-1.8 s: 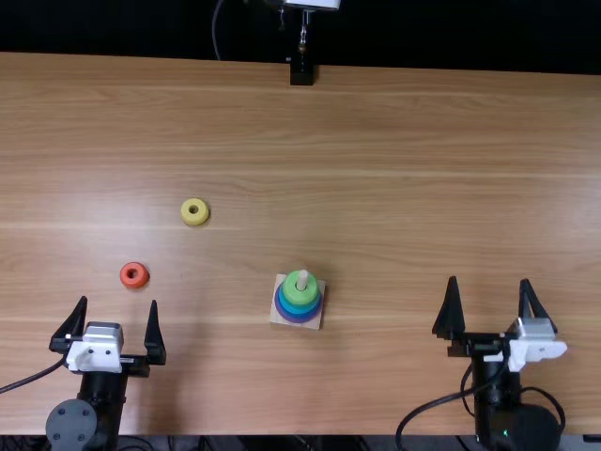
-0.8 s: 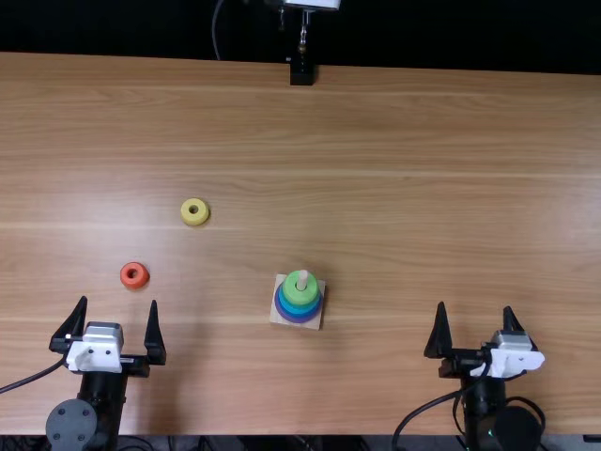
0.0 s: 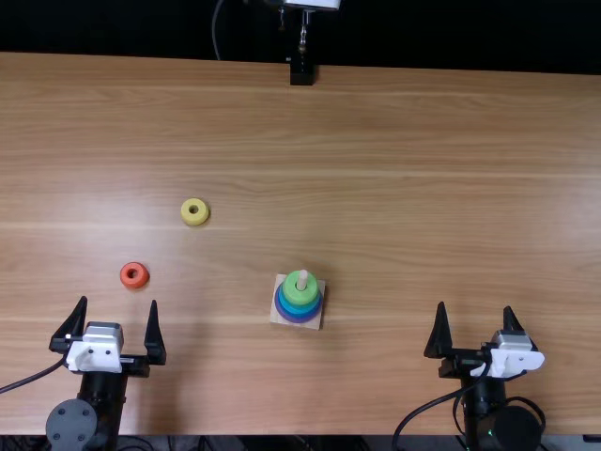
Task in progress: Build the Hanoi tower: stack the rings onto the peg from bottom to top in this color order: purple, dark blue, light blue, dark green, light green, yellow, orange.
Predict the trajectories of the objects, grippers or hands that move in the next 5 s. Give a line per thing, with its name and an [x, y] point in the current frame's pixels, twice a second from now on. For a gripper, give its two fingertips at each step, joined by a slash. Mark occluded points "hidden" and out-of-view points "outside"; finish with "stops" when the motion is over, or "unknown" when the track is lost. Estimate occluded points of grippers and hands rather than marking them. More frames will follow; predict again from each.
robot's left gripper: [89, 297]/[154, 301] [88, 297]/[154, 301] [74, 282]/[143, 284] [75, 221]/[145, 224] [134, 200]/[194, 210] [144, 201]/[200, 211] [156, 190]/[208, 210] [169, 195]/[218, 216] [171, 195]/[219, 216] [172, 198]/[220, 219] [185, 203]/[216, 218]

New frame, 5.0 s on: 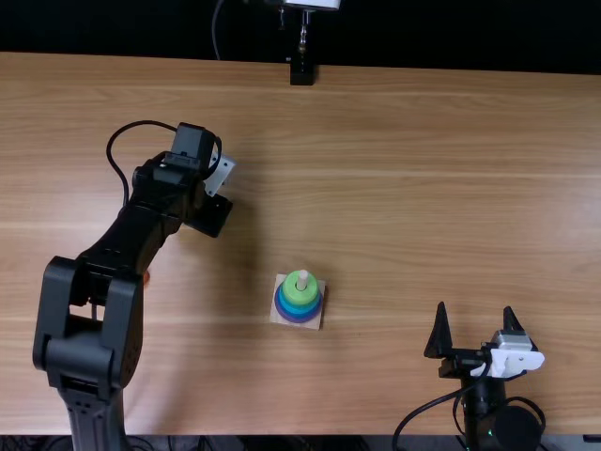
robot's left gripper: [185, 203]/[216, 218] [191, 206]/[216, 218] [201, 201]/[227, 216] [227, 217]/[256, 235] [269, 247]/[297, 267] [281, 257]/[309, 277] [282, 257]/[311, 276] [291, 257]/[319, 277] [292, 258]/[321, 278] [286, 250]/[331, 280] [214, 157]/[274, 173]

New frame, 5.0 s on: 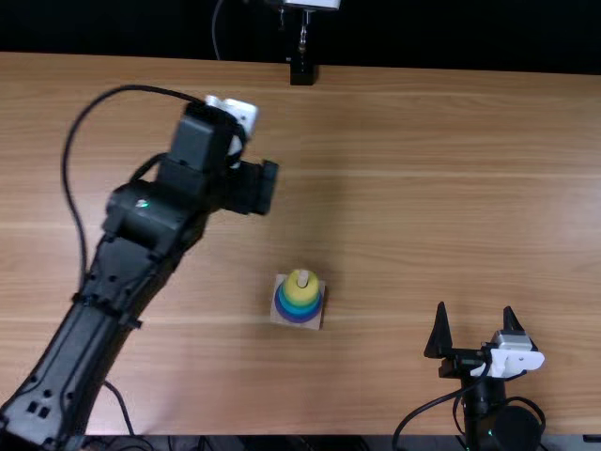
robot's left gripper: [214, 157]/[274, 173] [89, 190]/[152, 186] [96, 244]/[155, 245] [102, 260]/[159, 261] [105, 269]/[160, 270] [106, 275]/[160, 275] [120, 275]/[146, 276] [129, 254]/[157, 257] [162, 255]/[191, 263] [228, 251]/[256, 263] [263, 252]/[292, 265]

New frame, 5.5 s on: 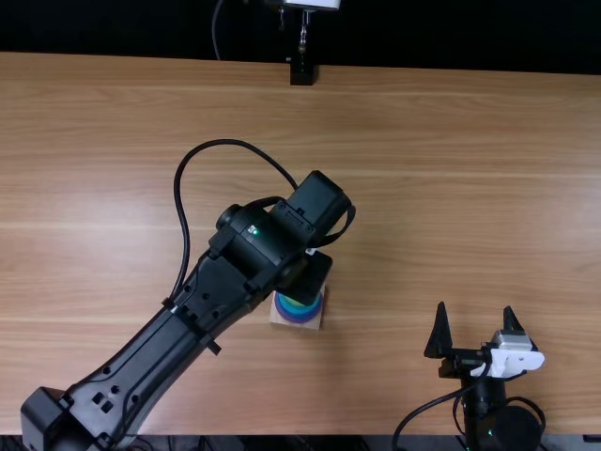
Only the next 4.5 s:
robot's left gripper: [282, 266]/[310, 279] [288, 260]/[316, 273] [292, 264]/[320, 277] [289, 268]/[317, 281] [281, 269]/[322, 287] [251, 182]/[310, 195] [103, 218]/[169, 214] [102, 300]/[162, 297] [97, 307]/[160, 310] [89, 301]/[153, 303]

